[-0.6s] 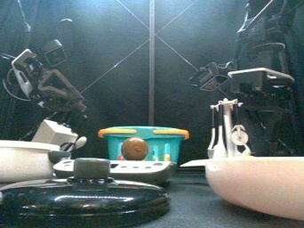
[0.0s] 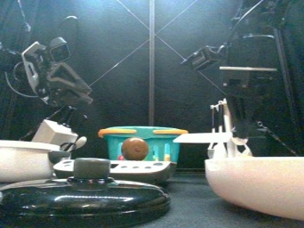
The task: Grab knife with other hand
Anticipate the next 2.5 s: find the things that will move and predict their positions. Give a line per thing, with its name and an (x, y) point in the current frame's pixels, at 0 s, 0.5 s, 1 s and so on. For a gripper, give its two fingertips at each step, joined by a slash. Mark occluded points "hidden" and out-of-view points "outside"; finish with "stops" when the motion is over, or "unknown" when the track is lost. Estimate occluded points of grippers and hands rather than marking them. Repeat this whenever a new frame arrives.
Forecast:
toy cleaver knife with white blade: (210, 138) (165, 94) (149, 94) (140, 95) (137, 98) (134, 103)
left gripper: (91, 90)/(92, 101) (103, 71)/(103, 85) (111, 71)/(110, 89) (120, 76)/(117, 94) (124, 88)/(121, 96) (123, 89)/(121, 93)
right gripper: (245, 139)/(242, 135) (191, 101)/(191, 97) (175, 105)/(176, 100) (165, 106)/(167, 101) (162, 108)/(164, 102) (154, 113)/(159, 107)

